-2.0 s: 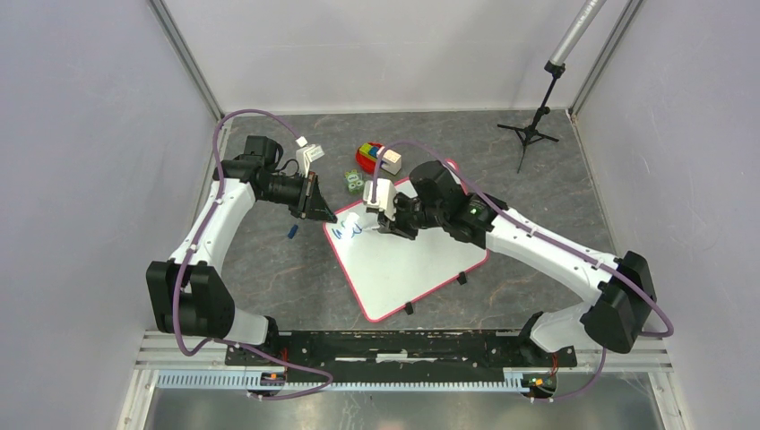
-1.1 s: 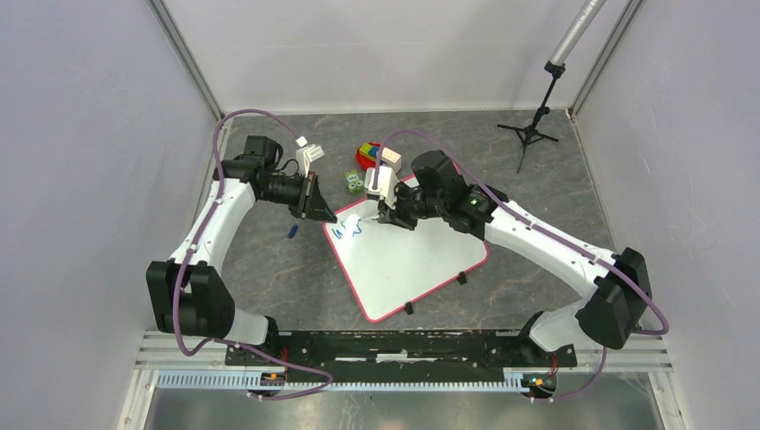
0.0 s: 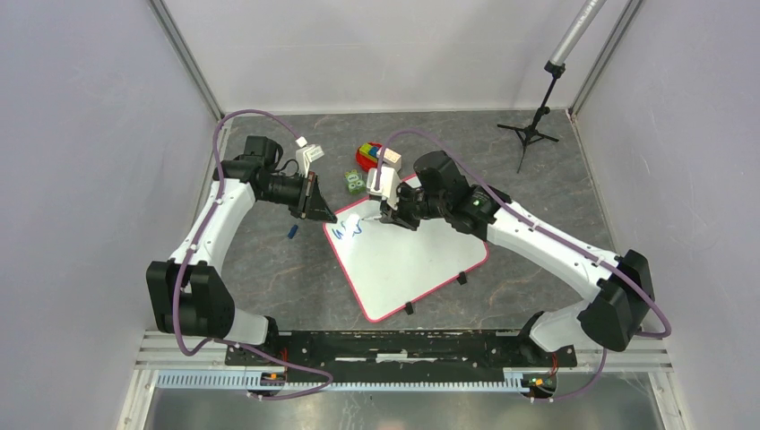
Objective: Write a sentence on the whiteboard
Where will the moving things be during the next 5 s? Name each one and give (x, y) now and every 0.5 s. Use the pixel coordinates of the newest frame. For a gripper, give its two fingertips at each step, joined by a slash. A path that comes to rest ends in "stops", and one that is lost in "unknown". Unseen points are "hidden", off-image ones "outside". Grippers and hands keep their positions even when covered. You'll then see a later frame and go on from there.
white marker pen: (380, 217) (384, 222) (385, 221) (385, 215) (386, 214) (388, 213) (389, 212) (393, 215) (395, 219) (393, 210) (394, 209)
robot's right gripper: (382, 216)/(383, 214) (386, 223)/(387, 220) (385, 220)/(385, 218) (387, 213)/(387, 211) (389, 221)/(390, 218) (389, 214)/(389, 211) (390, 211)/(391, 208) (394, 215)/(394, 212) (396, 219)/(397, 216) (394, 211)/(394, 208) (396, 209)/(397, 206)

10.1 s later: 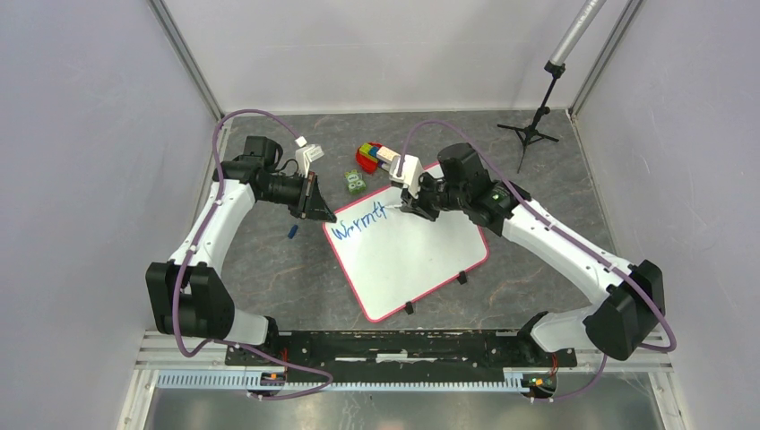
white marker pen: (403, 204) (406, 207) (412, 209) (423, 194) (419, 192) (416, 193) (413, 196) (418, 208) (416, 209) (413, 206) (414, 203)
robot's right gripper: (403, 205)/(404, 203) (407, 207)/(408, 204) (411, 214)/(412, 212) (424, 195)/(425, 192) (420, 192)/(421, 190) (418, 192)/(419, 190) (413, 196)/(414, 193) (419, 207)/(420, 204) (417, 220)/(418, 217) (412, 206)/(413, 203) (417, 202)/(418, 199)

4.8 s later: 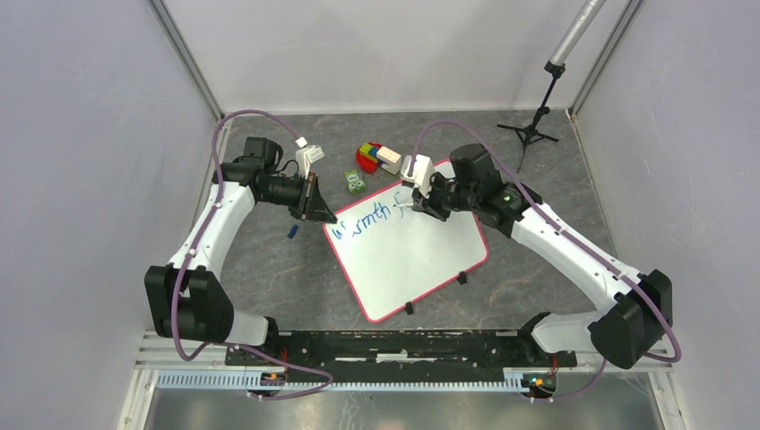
white marker pen: (412, 204) (418, 200) (420, 198) (422, 198) (423, 199) (423, 194) (420, 192) (421, 192) (427, 189) (425, 189) (428, 196)
robot's right gripper: (414, 204)/(415, 202) (419, 200)/(420, 198) (421, 199)/(422, 196) (424, 197)/(425, 194) (426, 205)/(427, 202) (424, 194)/(425, 191) (421, 192)/(422, 189) (421, 193)/(422, 190) (428, 188)/(429, 186) (426, 189)/(427, 187) (429, 203)/(430, 200)

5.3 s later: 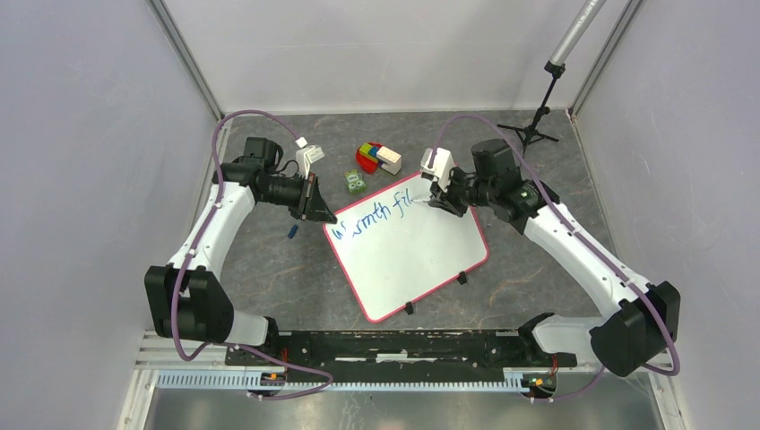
white marker pen: (430, 201) (428, 191) (431, 198) (432, 198) (432, 192) (431, 192) (432, 194) (436, 198) (436, 200) (439, 198) (444, 192)
robot's right gripper: (430, 200)/(431, 198) (428, 190)/(429, 187) (430, 197)/(431, 195) (434, 196)/(435, 193) (432, 192)/(433, 190) (431, 193)/(432, 190) (432, 195)/(433, 193) (436, 197)/(437, 195) (435, 208)/(435, 205) (440, 195)/(441, 192) (447, 190)/(448, 188)

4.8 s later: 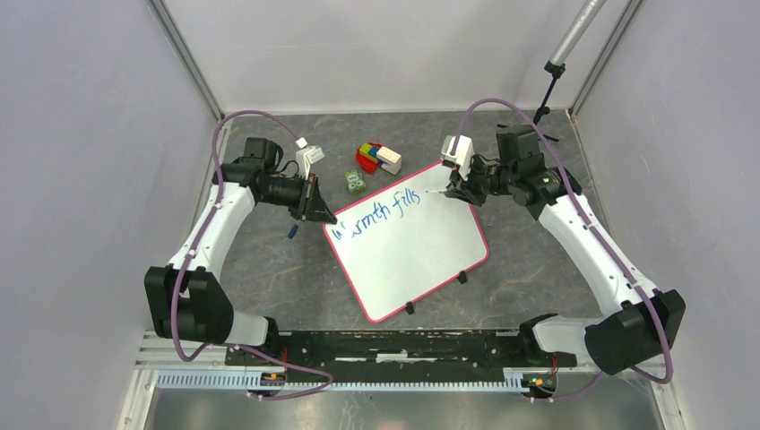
white marker pen: (445, 192) (442, 191) (405, 260) (389, 261) (382, 261) (379, 263) (380, 263) (381, 263) (383, 262) (386, 251) (387, 269)
robot's right gripper: (446, 191)/(447, 189) (443, 192)/(444, 189) (407, 261)/(407, 258) (390, 259)/(390, 256) (384, 260)/(384, 257) (382, 264)/(382, 261) (382, 261)/(382, 258) (385, 259)/(385, 256) (389, 260)/(389, 257) (390, 248)/(390, 245) (394, 269)/(394, 266)

